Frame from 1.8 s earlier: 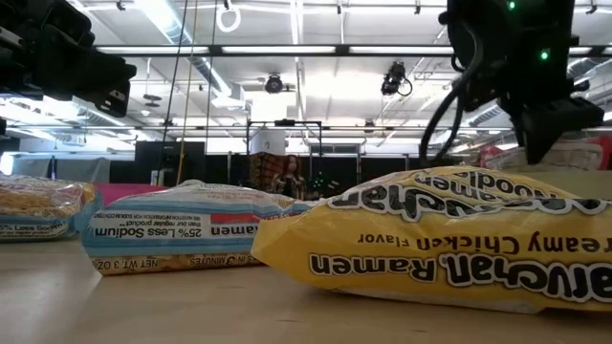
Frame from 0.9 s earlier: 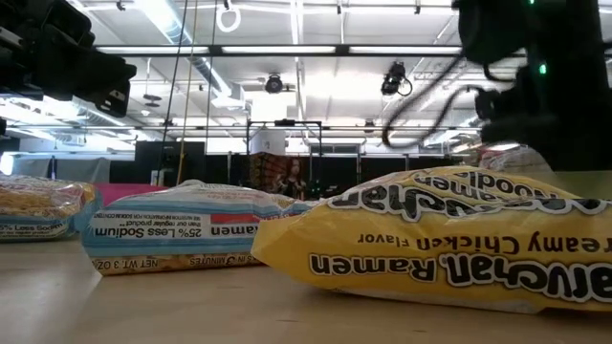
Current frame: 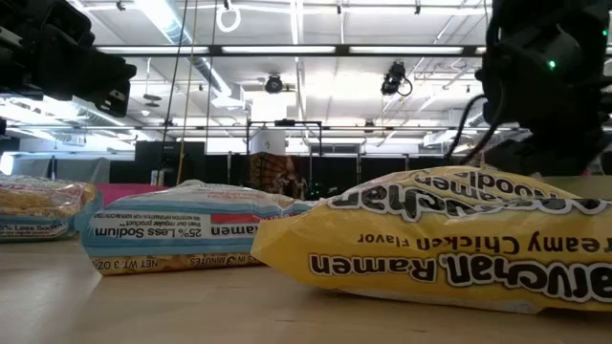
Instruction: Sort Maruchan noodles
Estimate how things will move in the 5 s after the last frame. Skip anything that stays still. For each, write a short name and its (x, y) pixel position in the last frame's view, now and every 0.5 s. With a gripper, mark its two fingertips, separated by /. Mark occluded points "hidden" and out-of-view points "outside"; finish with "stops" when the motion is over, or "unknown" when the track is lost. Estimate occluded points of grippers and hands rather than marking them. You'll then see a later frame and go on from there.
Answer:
yellow creamy chicken ramen packet: (464, 239) (464, 239) (464, 239) (464, 239) (464, 239) (464, 239) (464, 239) (464, 239) (446, 237) (377, 245) (337, 250)
blue less-sodium ramen packet: (199, 228) (199, 228) (199, 228) (199, 228) (199, 228) (199, 228) (199, 228) (199, 228) (195, 228) (151, 225) (124, 224)
robot's right gripper: (553, 191)/(564, 186) (488, 134)/(509, 126) (424, 90)/(443, 98) (346, 88)/(367, 110) outside/(447, 46) outside outside outside outside (610, 194)/(537, 186) (581, 55)/(498, 107)

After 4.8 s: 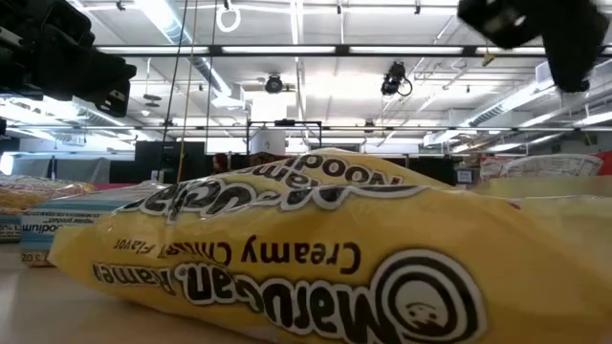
red ramen packet: (564, 222) (564, 222) (564, 222) (564, 222) (564, 222) (564, 222) (564, 222) (558, 209) (550, 193) (497, 103) (553, 162)
robot's right gripper: outside/(543, 88) outside/(610, 206) outside outside (398, 156)/(401, 151) outside outside (593, 210)/outside (567, 187)/(566, 188) (509, 82)/(508, 82) (575, 157)/(573, 156)

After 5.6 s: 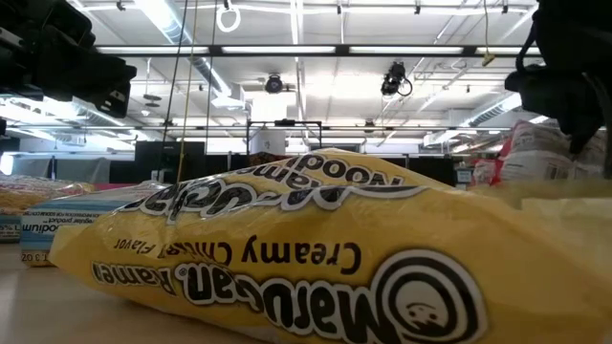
red ramen packet: (537, 180) (503, 179) (490, 178) (476, 178) (463, 178) (463, 178) (463, 178) (463, 178) (462, 178) (458, 178) (444, 176)
red ramen packet: (557, 159) (528, 156) (518, 155) (509, 155) (499, 155) (499, 155) (499, 155) (499, 155) (498, 157) (488, 166) (473, 164)
pale yellow-green bin: (550, 201) (518, 199) (506, 198) (494, 198) (482, 198) (482, 198) (482, 198) (482, 198) (482, 198) (478, 198) (468, 197)
robot's right gripper: (579, 153)/(577, 152) (551, 162)/(548, 161) (512, 163)/(505, 161) (529, 104)/(507, 96) (469, 64)/(467, 83) (425, 18)/(416, 38) (421, 28)/(410, 40) (490, 83)/(471, 98) (501, 132)/(479, 137) (489, 146)/(480, 149) (484, 175)/(468, 177)

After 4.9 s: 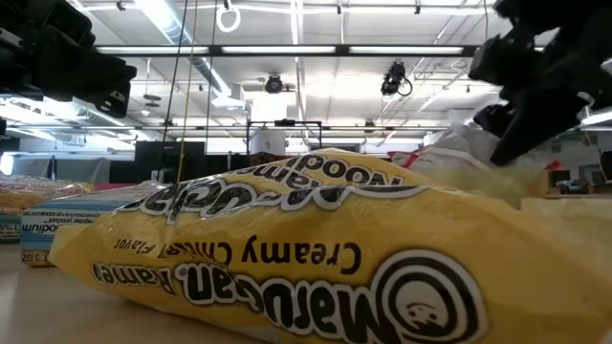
red ramen packet: (446, 177) (437, 172) (428, 167) (423, 164) (425, 161) (434, 167) (444, 175) (438, 164) (430, 168) (429, 168) (421, 174)
red ramen packet: (474, 163) (467, 165) (460, 166) (458, 160) (457, 148) (463, 152) (471, 161) (451, 159) (446, 150) (443, 149) (439, 157)
pale yellow-green bin: (469, 197) (464, 197) (460, 197) (454, 197) (447, 198) (445, 198) (444, 198) (436, 196) stops
robot's left gripper: (134, 72)/(126, 67) (134, 72)/(126, 67) (134, 72)/(126, 67) (134, 72)/(126, 67) (134, 72)/(126, 67) (134, 72)/(126, 67) (134, 72)/(126, 67) (138, 48)/(131, 41) (122, 26)/(112, 17) outside outside
robot's right gripper: (488, 166)/(470, 170) (462, 146)/(460, 146) (472, 168)/(471, 167) (468, 152)/(467, 151) (454, 138)/(453, 137) (454, 115)/(452, 114) (465, 142)/(465, 142) (445, 147)/(445, 146) (462, 120)/(445, 114) (439, 122)/(408, 110) (420, 163)/(395, 152)

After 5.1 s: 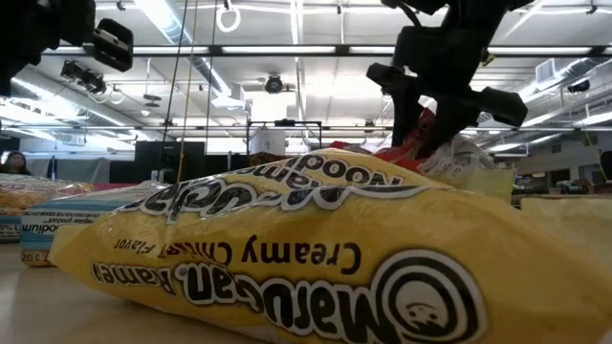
red ramen packet: (419, 176) (416, 176) (412, 176) (403, 175) (397, 174) (395, 174) (393, 175) (401, 171) (404, 162) (396, 169) (395, 174)
red ramen packet: (438, 159) (432, 159) (427, 159) (420, 165) (416, 171) (414, 172) (412, 174) (416, 165) (413, 154) (405, 164) (407, 168)
pale yellow-green bin: (436, 195) (433, 195) (430, 196) (425, 196) (422, 196) (420, 196) (418, 197) (414, 198) (408, 197) (400, 197) (399, 198)
robot's right gripper: (414, 161)/(393, 151) (388, 120)/(387, 120) (394, 130)/(394, 130) (394, 136)/(394, 136) (395, 142)/(384, 139) (422, 176)/(407, 170) (405, 198)/(391, 188) (399, 168)/(399, 168) (392, 123)/(392, 123) (381, 141)/(381, 141) (386, 147)/(386, 137)

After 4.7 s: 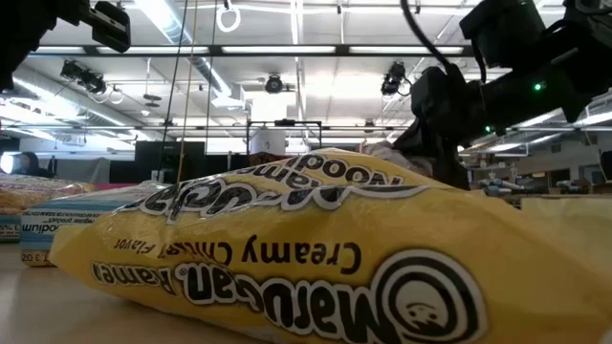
red ramen packet: (392, 176) (398, 172) (398, 172) (408, 174) (424, 175) (440, 176) (424, 173) (421, 173) (421, 173) (417, 168) (425, 139)
red ramen packet: (402, 173) (411, 164) (411, 166) (429, 170) (458, 171) (488, 172) (464, 170) (459, 169) (457, 171) (449, 172) (438, 145)
pale yellow-green bin: (396, 198) (402, 198) (402, 198) (419, 198) (446, 198) (472, 198) (455, 194) (451, 193) (451, 193) (453, 194) (442, 196)
robot's left gripper: outside outside outside outside outside (152, 3)/outside outside outside outside outside outside
robot's right gripper: (390, 149)/(390, 148) (399, 153)/(395, 143) (414, 169)/(408, 164) (381, 199)/(381, 195) (439, 192)/(436, 190) (530, 201)/(526, 204) (470, 136)/(457, 141) (493, 146)/(463, 145) (475, 175)/(425, 173) (441, 164)/(427, 162) (431, 124)/(431, 124)

